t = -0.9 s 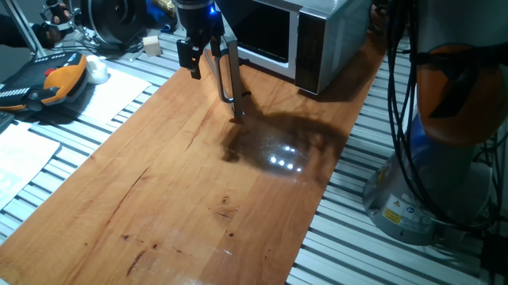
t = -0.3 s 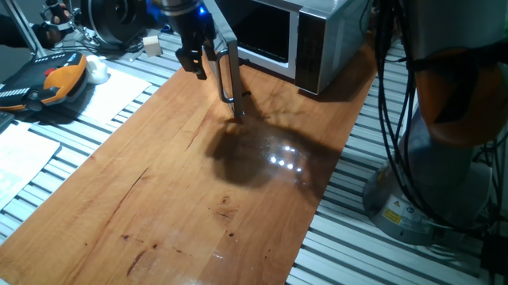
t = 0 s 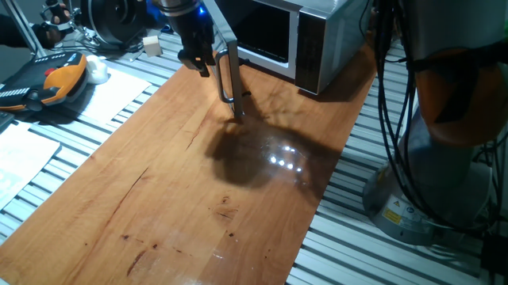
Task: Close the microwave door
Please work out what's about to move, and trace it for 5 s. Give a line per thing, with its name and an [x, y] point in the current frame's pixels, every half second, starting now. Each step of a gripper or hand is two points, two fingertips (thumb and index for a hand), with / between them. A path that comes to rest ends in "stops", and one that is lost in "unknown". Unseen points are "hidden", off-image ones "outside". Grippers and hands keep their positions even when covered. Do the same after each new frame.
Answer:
microwave door with handle: [218, 44] [218, 44] [218, 44] [218, 44] [218, 44] [220, 44] [230, 40] [234, 38] [241, 33] [245, 30] [247, 29]
black robot gripper: [206, 76]/[212, 64] [206, 74]/[211, 66] [207, 72]/[210, 68] [207, 72]/[210, 68] [208, 72]/[211, 68] [221, 62]/[224, 59] [231, 48]/[234, 45] [244, 34]/[247, 31] [261, 23]/[264, 20] [271, 16]/[274, 13] [264, 12]/[267, 9]
human hand: [59, 20]/[66, 10] [59, 20]/[66, 10] [58, 19]/[66, 10] [47, 15]/[54, 7] [32, 13]/[38, 6] [35, 14]/[42, 6] [40, 7]/[48, 2] [44, 4]/[50, 0] outside outside outside

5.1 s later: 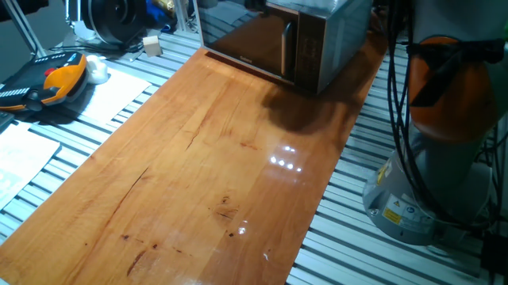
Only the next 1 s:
black robot gripper: [261, 12]/[264, 9] [248, 14]/[251, 12] [244, 35]/[247, 32]

